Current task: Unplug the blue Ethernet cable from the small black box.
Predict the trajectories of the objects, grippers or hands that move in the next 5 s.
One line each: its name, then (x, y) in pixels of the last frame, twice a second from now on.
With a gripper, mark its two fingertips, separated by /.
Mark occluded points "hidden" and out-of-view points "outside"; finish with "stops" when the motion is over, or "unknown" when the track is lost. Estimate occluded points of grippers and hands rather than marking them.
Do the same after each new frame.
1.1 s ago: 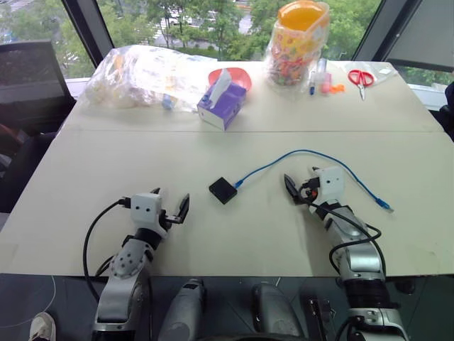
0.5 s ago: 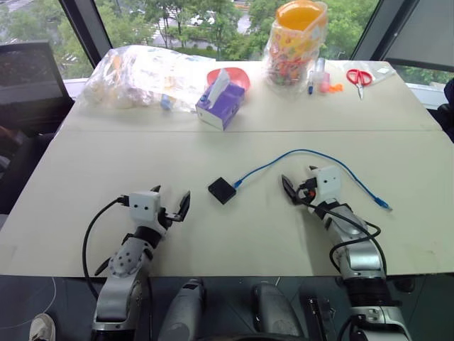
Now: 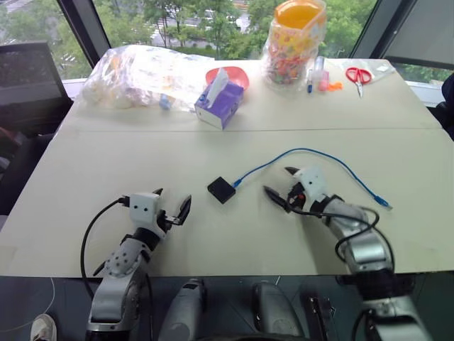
small black box: (222, 190) (222, 190) (219, 183) (213, 166) (206, 148) (208, 142) (206, 144) (203, 151) (200, 160) (197, 166) (196, 171)
blue Ethernet cable: (317, 153) (317, 153) (316, 153) (314, 152) (313, 150) (314, 150) (313, 151) (312, 152) (311, 154) (310, 159) (309, 166)
left gripper: (162, 188)/(191, 195) (160, 187)/(188, 193) (159, 183)/(187, 189) (164, 173)/(190, 180) (168, 163)/(192, 171) (179, 153)/(200, 162) (191, 147)/(209, 161) (201, 149)/(214, 160) (203, 157)/(211, 164) (200, 164)/(207, 171) (198, 169)/(205, 177)
right gripper: (263, 186)/(284, 168) (250, 191)/(249, 166) (241, 186)/(230, 165) (235, 166)/(229, 153) (230, 147)/(228, 142) (232, 140)/(231, 136) (230, 142)/(229, 137) (228, 147)/(226, 142) (226, 156)/(226, 142) (221, 173)/(220, 150) (213, 194)/(209, 166)

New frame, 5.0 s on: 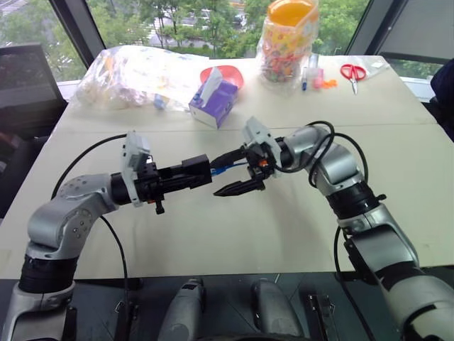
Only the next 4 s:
small black box: (196, 171) (195, 169) (195, 170) (194, 170) (194, 171) (192, 175) (194, 175) (207, 163) (218, 171)
blue Ethernet cable: (309, 166) (308, 167) (308, 167) (308, 168) (308, 168) (309, 167) (324, 160) (339, 157) (344, 158)
left gripper: (198, 169)/(205, 177) (196, 167)/(203, 175) (195, 168)/(202, 176) (195, 168)/(202, 176) (194, 169)/(201, 177) (192, 174)/(199, 182) (194, 173)/(201, 181) (207, 160)/(214, 167) (218, 166)/(226, 174)
right gripper: (213, 194)/(209, 166) (212, 187)/(211, 170) (214, 181)/(211, 167) (215, 182)/(210, 163) (213, 180)/(210, 166) (215, 173)/(216, 165) (239, 153)/(241, 148) (257, 142)/(263, 135) (253, 138)/(268, 125)

